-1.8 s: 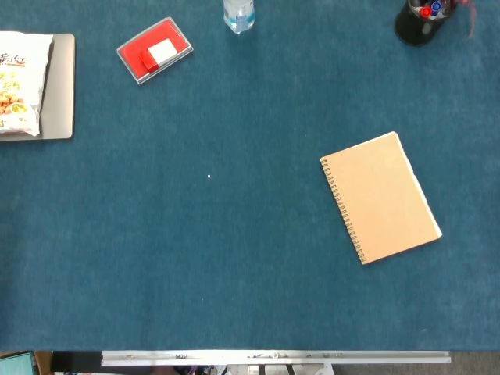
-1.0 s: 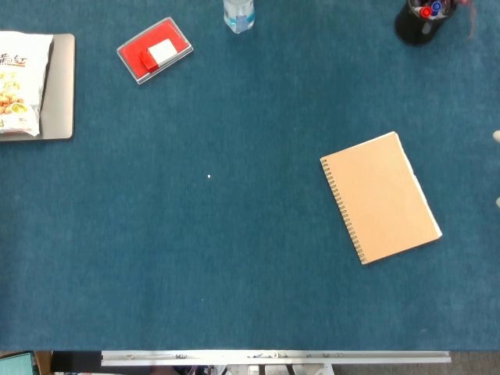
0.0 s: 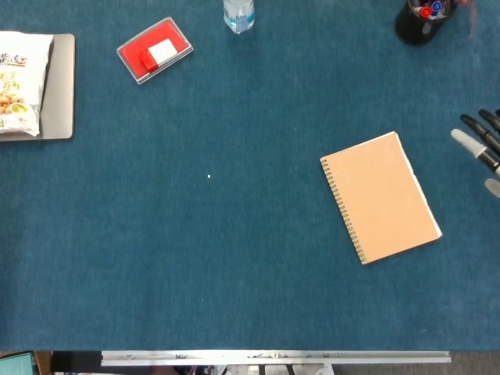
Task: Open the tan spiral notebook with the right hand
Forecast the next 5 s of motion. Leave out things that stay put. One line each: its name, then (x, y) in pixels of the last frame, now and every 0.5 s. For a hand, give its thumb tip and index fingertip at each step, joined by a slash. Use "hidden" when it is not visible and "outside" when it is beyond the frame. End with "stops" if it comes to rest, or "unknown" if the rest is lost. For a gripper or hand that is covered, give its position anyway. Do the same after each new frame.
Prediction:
tan spiral notebook: (380, 198) (380, 198) (380, 198) (380, 198) (380, 198) (380, 198) (376, 197) (369, 194) stops
right robot hand: (487, 183)/(453, 132) (458, 190)/(419, 146) (451, 198)/(411, 156) (445, 206)/(403, 166) (439, 210)/(398, 172) (435, 212)/(393, 174) (429, 212)/(389, 172) (418, 207)/(383, 166) (412, 207)/(376, 169) (416, 212)/(378, 175) (410, 209)/(373, 172)

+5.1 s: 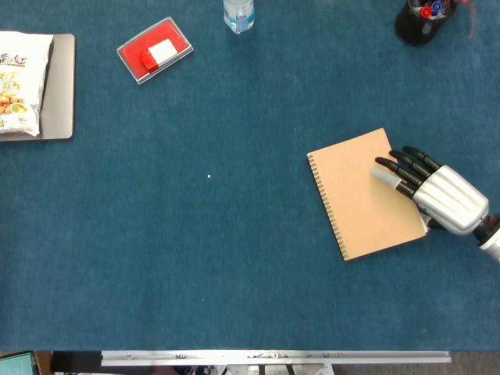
tan spiral notebook: (366, 195) (366, 194) (366, 194) (366, 195) (387, 198) (410, 203) (404, 210) (401, 212) (393, 210) (386, 210) (365, 211)
right robot hand: (409, 209)/(372, 171) (408, 209)/(372, 175) (409, 207)/(374, 177) (408, 203)/(395, 197) (431, 205)/(418, 198) (438, 216)/(426, 211) (403, 227)/(391, 223) (377, 225)/(365, 221) (364, 229)/(340, 190) (352, 224)/(332, 174) (335, 218)/(317, 166)

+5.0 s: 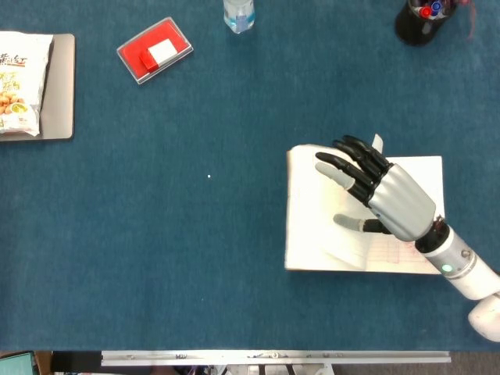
right robot hand: (335, 218)/(317, 166) (342, 213)/(328, 160) (359, 208)/(351, 154) (385, 206)/(381, 152) (411, 215)/(392, 158) (426, 232)/(390, 175) (430, 251)/(384, 197) (439, 253)/(391, 199) (441, 250)/(395, 195) (448, 230)/(414, 168) (490, 204)/(483, 127)

